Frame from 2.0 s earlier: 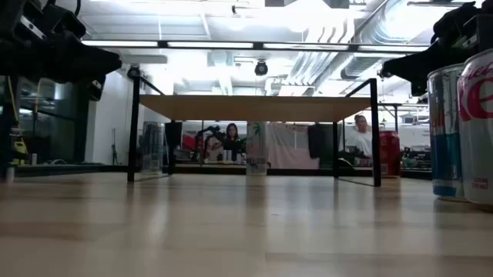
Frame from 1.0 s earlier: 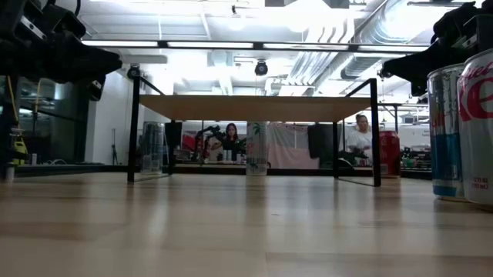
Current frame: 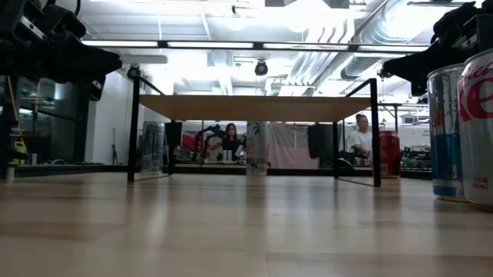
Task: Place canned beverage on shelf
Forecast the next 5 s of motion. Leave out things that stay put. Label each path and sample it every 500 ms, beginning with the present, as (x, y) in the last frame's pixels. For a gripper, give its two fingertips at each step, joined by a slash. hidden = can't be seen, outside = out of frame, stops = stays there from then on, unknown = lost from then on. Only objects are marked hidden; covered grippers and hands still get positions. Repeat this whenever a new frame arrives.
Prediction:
robot's left gripper: (122, 53)/(121, 53) (122, 53)/(121, 53) (122, 53)/(121, 53) (122, 53)/(122, 53) (122, 53)/(122, 53) (122, 53)/(121, 53) (122, 53)/(121, 53) (122, 53)/(121, 53) (122, 50)/(122, 49) (123, 31)/(123, 30) outside

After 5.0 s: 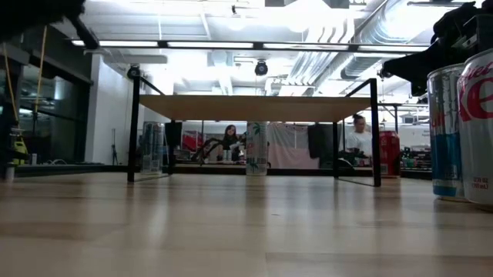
silver and blue Red Bull can: (153, 148) (153, 148) (153, 148) (153, 148) (153, 148) (153, 148) (153, 148) (153, 145) (153, 129) (156, 107) (168, 56)
robot's left gripper: outside outside (160, 50)/(177, 43) (145, 99)/(164, 95) (144, 112)/(163, 110) (139, 120)/(159, 119) (144, 124)/(163, 123) (146, 123)/(158, 122) (144, 118)/(154, 118) (150, 74)/(160, 71) outside

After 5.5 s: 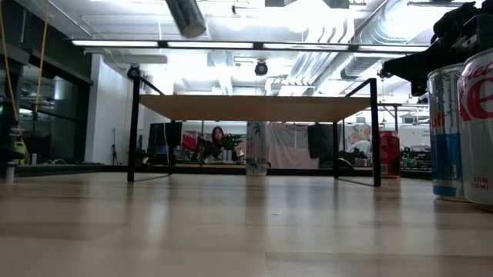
silver and blue Red Bull can: (181, 5) (173, 38) (174, 50) (177, 57) stops
robot's left gripper: outside (167, 19)/(171, 11) (175, 35)/(179, 27) (177, 37)/(181, 28) (176, 40)/(181, 29) outside outside (193, 14)/(172, 13) (195, 17)/(175, 15) (196, 24)/(176, 18) (194, 31)/(174, 24)

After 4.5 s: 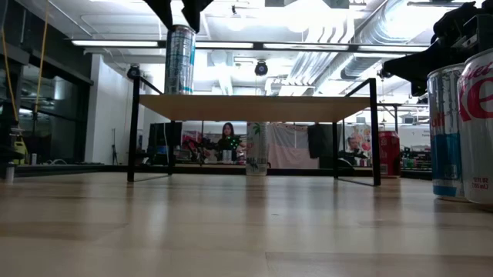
robot's left gripper: (196, 24)/(176, 18) (194, 31)/(174, 24) (193, 38)/(174, 31) (195, 42)/(191, 38) (180, 46)/(185, 40) (181, 46)/(183, 38) (183, 39)/(185, 29) (194, 8)/(181, 3) (190, 26)/(171, 22) (201, 32)/(181, 31) (201, 35)/(182, 33)

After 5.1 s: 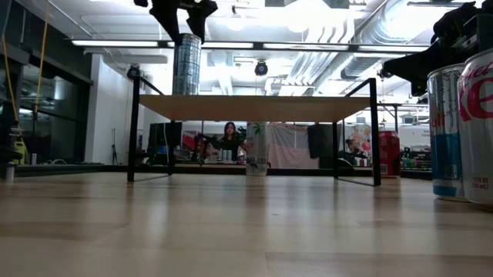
robot's left gripper: (201, 36)/(183, 33) (203, 42)/(186, 39) (201, 41)/(189, 39) (192, 47)/(192, 45) (176, 46)/(180, 42) (180, 41)/(185, 36) (180, 41)/(185, 35) (193, 13)/(189, 6) (199, 4)/outside (193, 13)/(182, 6) (190, 34)/(177, 27)

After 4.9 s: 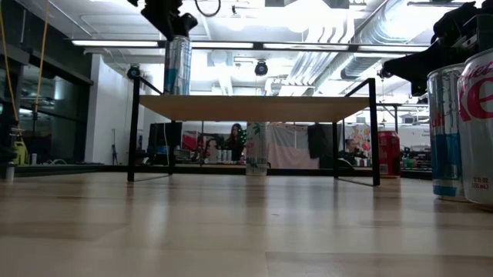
robot's left gripper: (188, 37)/(176, 29) (185, 48)/(172, 41) (184, 52)/(175, 45) (183, 52)/(181, 47) (171, 54)/(179, 51) (173, 52)/(182, 48) (173, 52)/(183, 47) (171, 42)/(184, 29) (170, 9)/outside (205, 16)/outside (196, 33)/(193, 17)

